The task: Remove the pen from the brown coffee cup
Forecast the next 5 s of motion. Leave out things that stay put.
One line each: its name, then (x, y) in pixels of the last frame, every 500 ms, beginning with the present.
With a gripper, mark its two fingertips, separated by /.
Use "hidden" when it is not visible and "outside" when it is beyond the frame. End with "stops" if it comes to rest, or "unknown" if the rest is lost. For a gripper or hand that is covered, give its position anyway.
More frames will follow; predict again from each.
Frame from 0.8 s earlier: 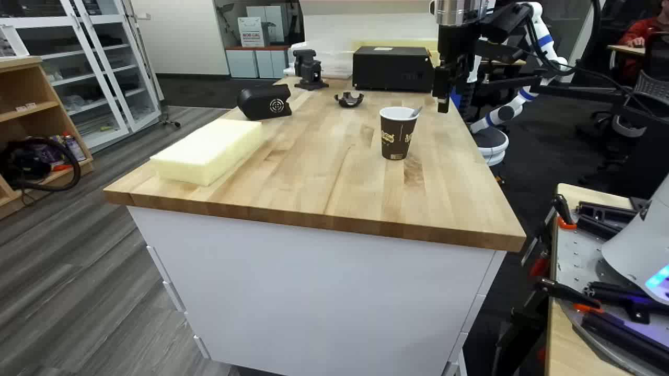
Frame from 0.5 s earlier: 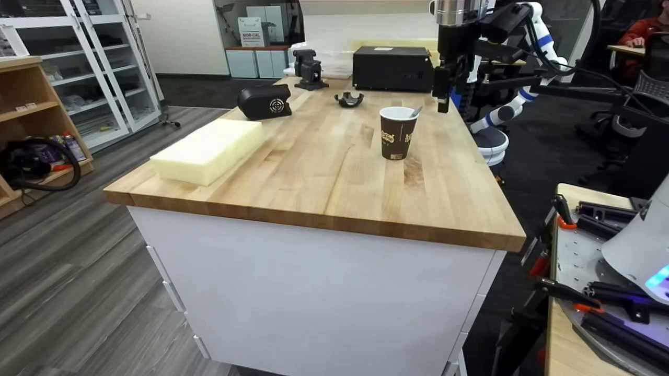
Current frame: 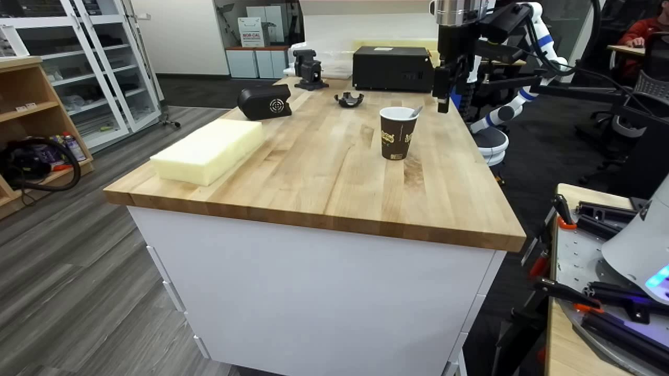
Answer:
gripper: (458, 94)/(443, 111) (450, 85)/(441, 103) (435, 77)/(432, 95) (420, 85)/(422, 101) (415, 95)/(420, 109) (412, 111)/(416, 119) (410, 113)/(411, 116) (409, 110)/(410, 113) (409, 106)/(413, 115) (409, 106)/(411, 112) (410, 108)/(410, 109)

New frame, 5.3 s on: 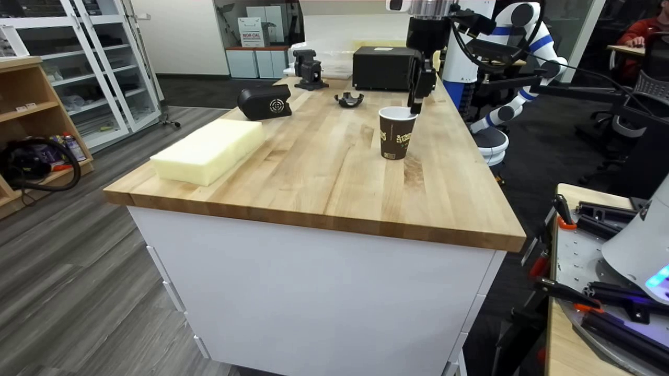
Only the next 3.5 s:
gray pen with black cap: (406, 123) (406, 123) (407, 118) (408, 112) (409, 103) (410, 85) (411, 67) (428, 105)
gripper: (412, 106)/(414, 113) (413, 109)/(415, 113) (413, 109)/(414, 111) (417, 100)/(418, 101) (420, 81)/(422, 83) (424, 43)/(425, 46) (425, 46)/(424, 48) (440, 62)/(437, 65)

